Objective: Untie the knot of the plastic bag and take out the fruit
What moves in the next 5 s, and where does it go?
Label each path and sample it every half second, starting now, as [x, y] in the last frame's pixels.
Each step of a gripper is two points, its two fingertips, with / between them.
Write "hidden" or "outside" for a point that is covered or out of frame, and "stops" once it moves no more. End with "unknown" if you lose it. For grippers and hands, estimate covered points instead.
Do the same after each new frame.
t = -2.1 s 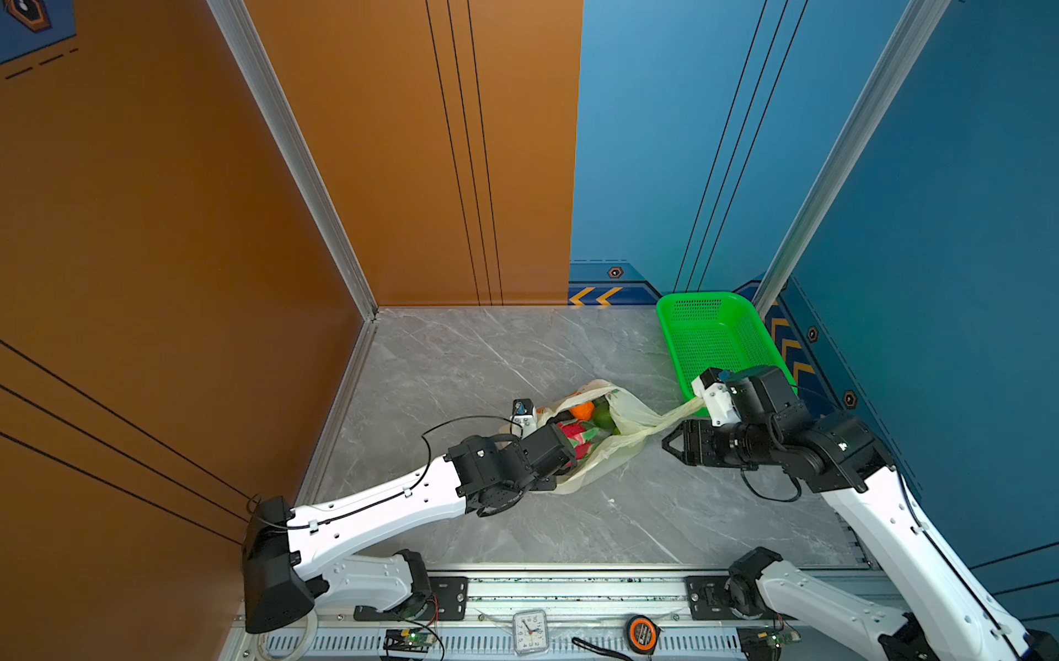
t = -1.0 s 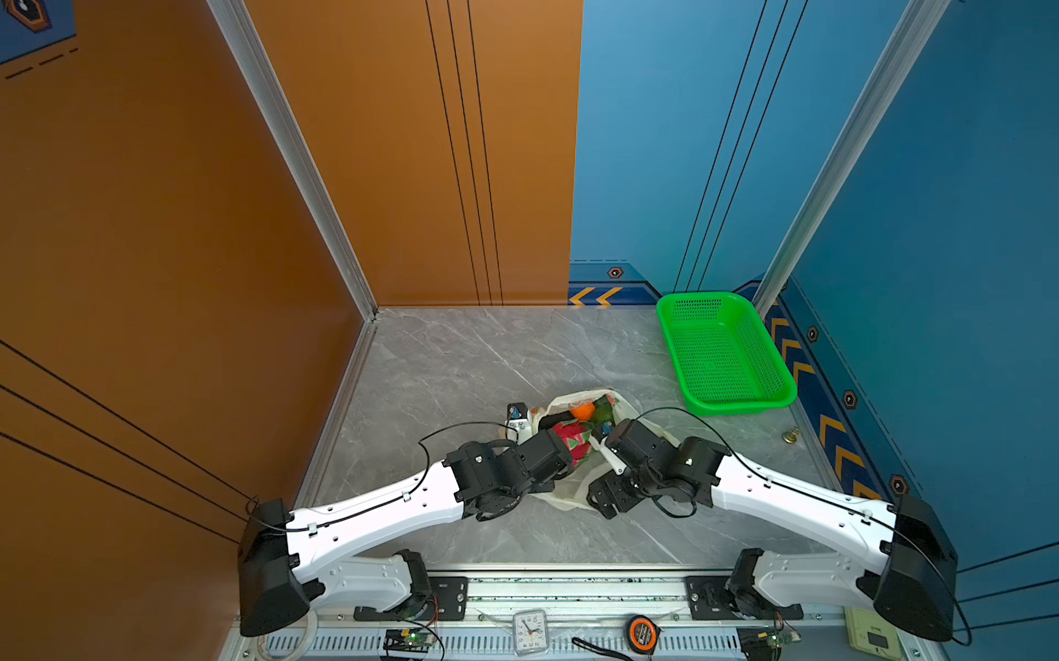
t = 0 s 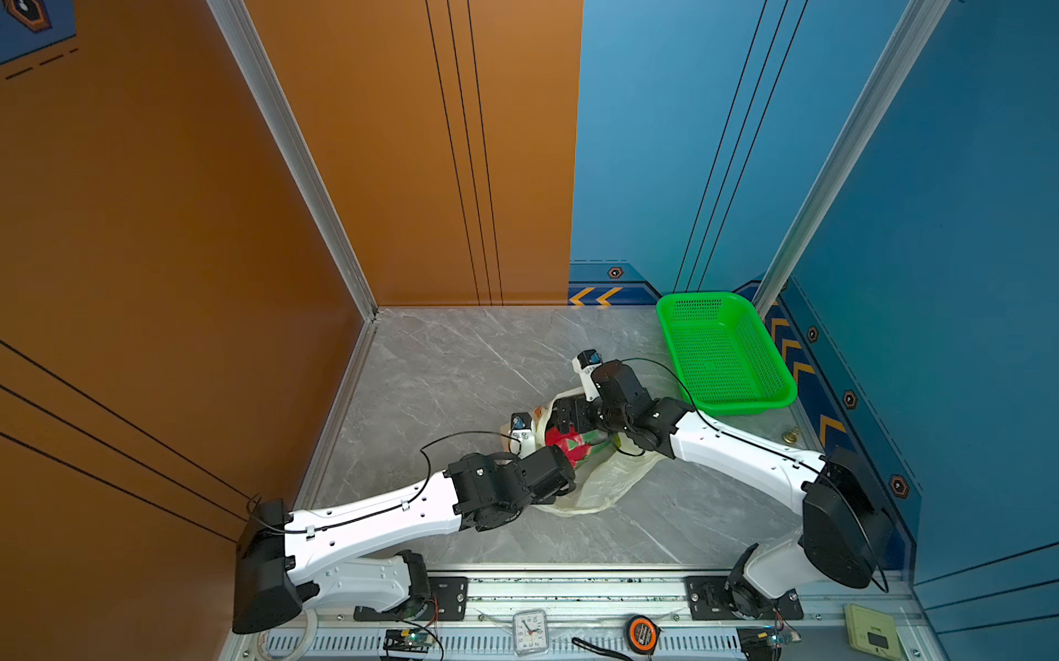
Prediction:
robot's right gripper: [549, 410]/[584, 401] [554, 392]/[591, 386] [572, 448]/[608, 427] [575, 471]/[605, 447] [613, 501]/[646, 479] [590, 478]/[631, 464] [574, 450]/[617, 460] [573, 431]/[608, 462] [572, 420]/[596, 459] stops

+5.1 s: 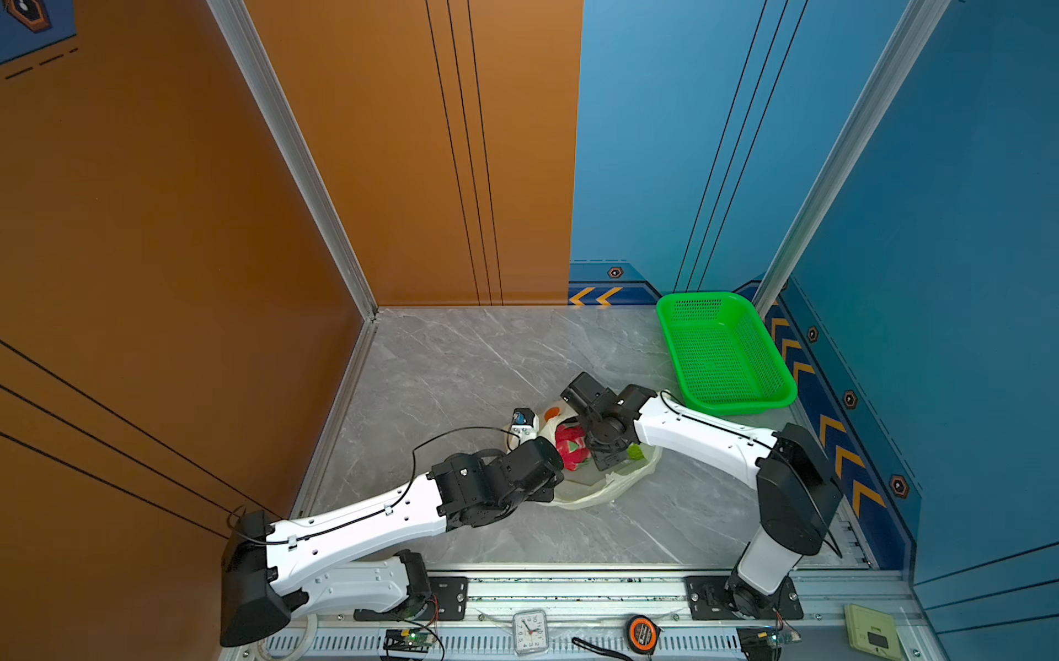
robot's right gripper: [582, 416]/[601, 456] [596, 407]/[620, 446] [569, 423]/[598, 462] [556, 440]/[586, 476] [558, 423]/[583, 462] [555, 421]/[575, 460] [559, 428]/[576, 467] [558, 428]/[573, 466] [559, 428]/[573, 466] [563, 430]/[578, 467] [566, 425]/[583, 462]

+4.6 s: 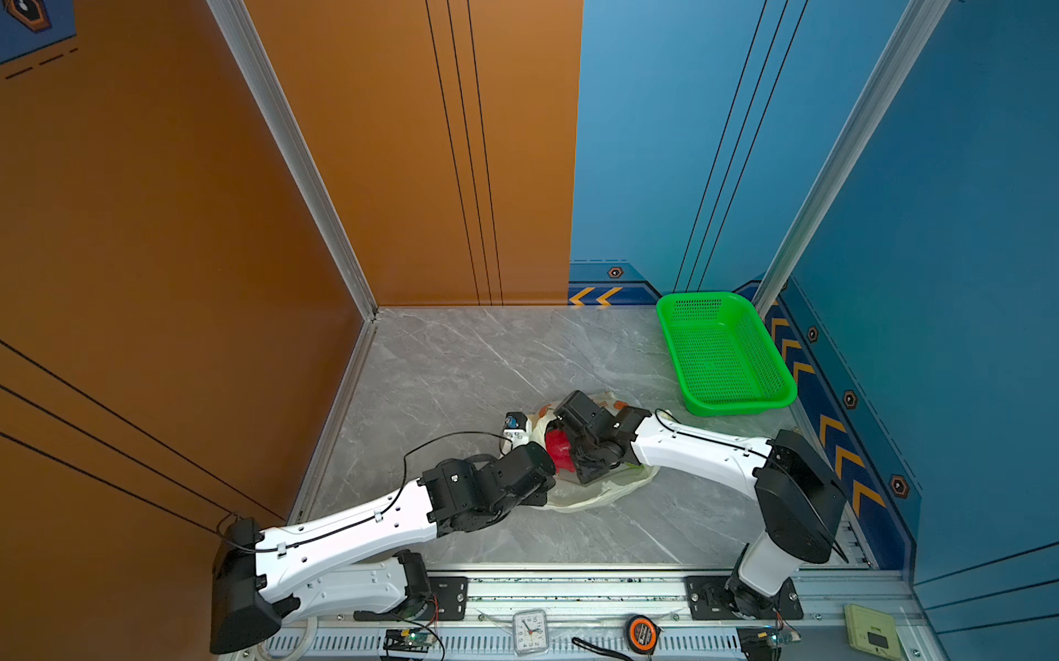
red dragon fruit: [561, 446] [562, 444] [563, 441] [567, 445] [569, 446] [570, 447] [570, 439] [588, 407] [640, 363] [692, 319] [708, 334]
robot's right gripper: [564, 430]/[579, 467] [566, 424]/[584, 461] [563, 421]/[587, 455] [565, 429]/[596, 457] [560, 424]/[596, 445] [554, 428]/[594, 443] [556, 425]/[596, 439] [552, 391]/[590, 410] [596, 336]/[627, 363] [686, 298]/[711, 330] [711, 312]/[736, 341]

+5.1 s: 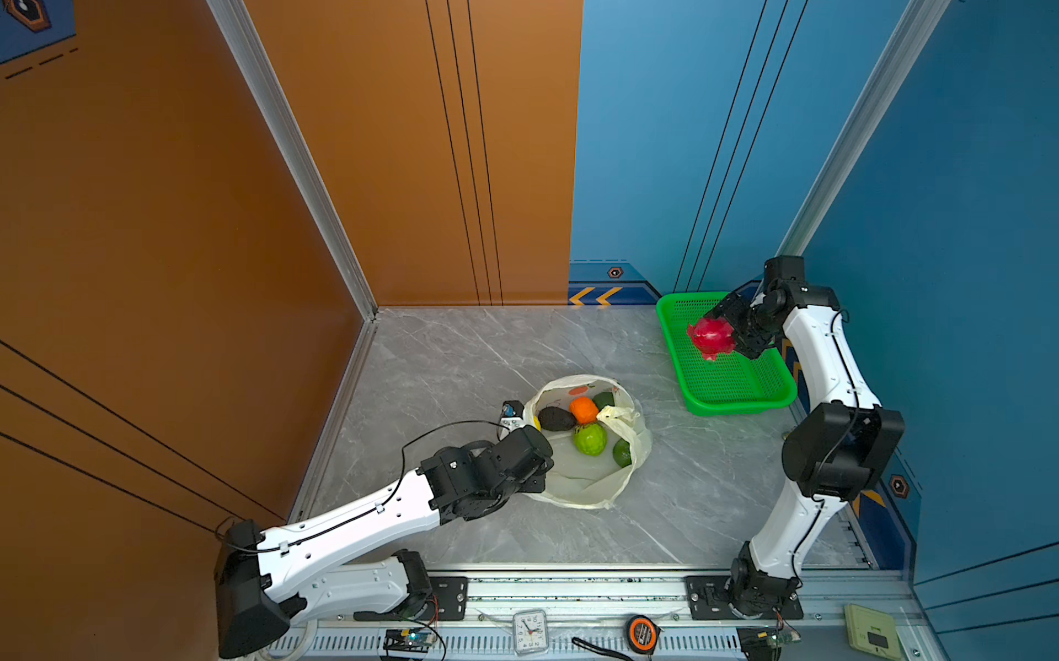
red dragon fruit: [712, 337] [705, 344] [700, 352] [703, 360] [706, 364] [707, 365] hidden [705, 364] stops
robot's right gripper: [709, 317]/[734, 345] [698, 328]/[721, 353] [697, 333]/[721, 357] [704, 313]/[732, 342] [660, 308]/[696, 330] [573, 356]/[613, 367] [542, 391]/[581, 397] [567, 433]/[607, 427] [580, 451]/[615, 435] [588, 482]/[619, 463] [588, 485]/[621, 468]

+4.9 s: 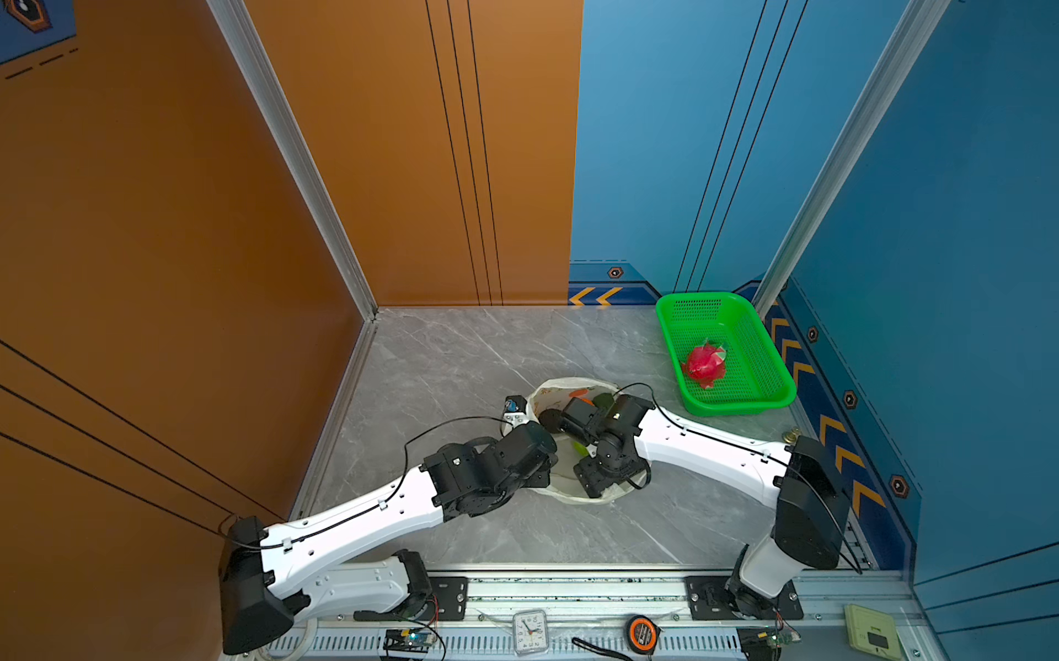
light green round fruit: [587, 443] hidden hidden hidden [569, 438] [563, 437] [556, 428] [579, 340] [663, 309] [686, 317] [689, 331]
robot's left gripper: [539, 456]/[539, 456] [543, 481]/[544, 481] [543, 475]/[544, 475] [539, 470]/[540, 470] [536, 465]/[537, 465] [531, 459]/[532, 459] stops
robot's right gripper: [591, 490]/[623, 471] [580, 466]/[617, 460] [574, 445]/[610, 444] [576, 446]/[603, 444] [570, 450]/[595, 447] [558, 452]/[583, 449] [554, 437]/[581, 433] [573, 349]/[599, 352] [657, 302]/[679, 313] [685, 309]/[706, 321] [680, 324]/[710, 337]

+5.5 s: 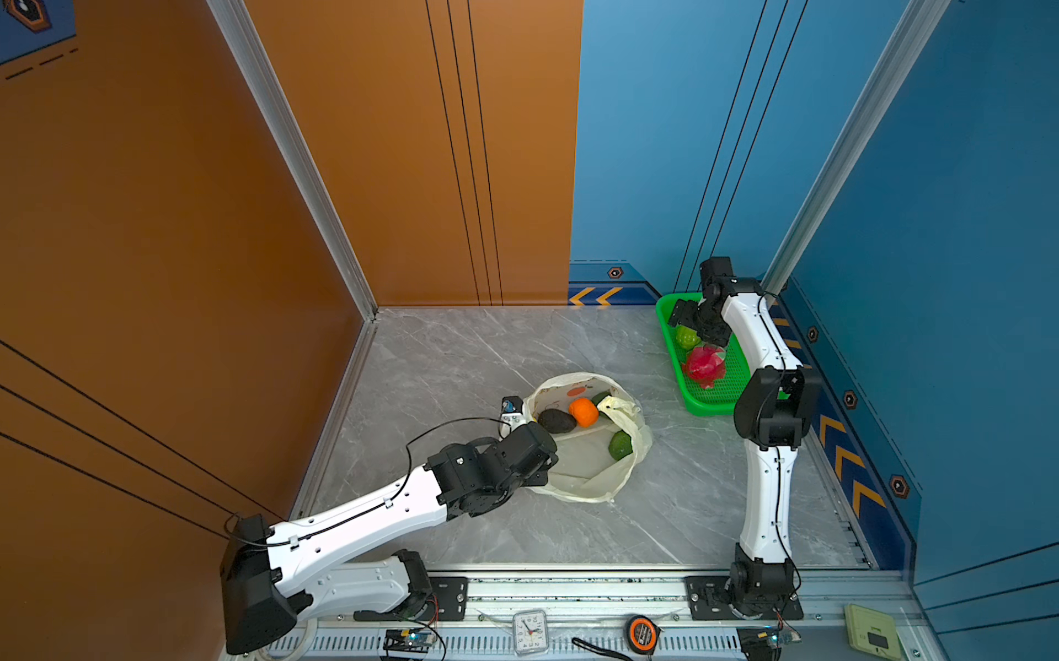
robot's left gripper: [533, 454]/[534, 454] [532, 452]/[532, 452] [529, 449]/[530, 449] [527, 451]/[527, 451] [525, 456]/[526, 456] [528, 457]/[529, 457] [538, 467]/[539, 467] [549, 469]/[550, 469] stops
robot's right gripper: [674, 324]/[708, 339] [630, 309]/[669, 320] [560, 358]/[599, 358] [550, 408]/[588, 402] [564, 452]/[599, 441] [564, 475]/[597, 457] [565, 451]/[602, 442] [579, 439]/[618, 433] [571, 429]/[609, 427] [564, 418]/[600, 421] [572, 404]/[605, 414]

